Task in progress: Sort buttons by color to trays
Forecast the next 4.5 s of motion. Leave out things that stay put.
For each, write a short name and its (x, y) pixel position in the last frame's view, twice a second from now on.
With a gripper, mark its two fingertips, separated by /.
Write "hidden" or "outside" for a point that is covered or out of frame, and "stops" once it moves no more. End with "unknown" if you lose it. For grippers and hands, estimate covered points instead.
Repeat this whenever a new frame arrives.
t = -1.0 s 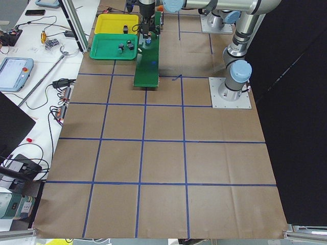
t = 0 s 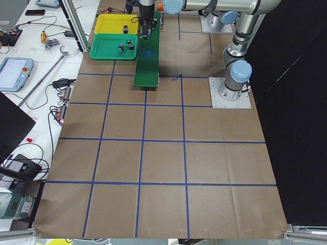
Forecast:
black and blue push button: (149, 31) (141, 22) (134, 14) (130, 14) (130, 22) (131, 24) stops
robot's right gripper: (152, 32)/(146, 31) (149, 25)/(144, 24) (139, 12)/(134, 12) (129, 17)/(124, 17) (135, 23)/(129, 23) (135, 12)/(124, 11) (139, 0)/outside outside outside outside

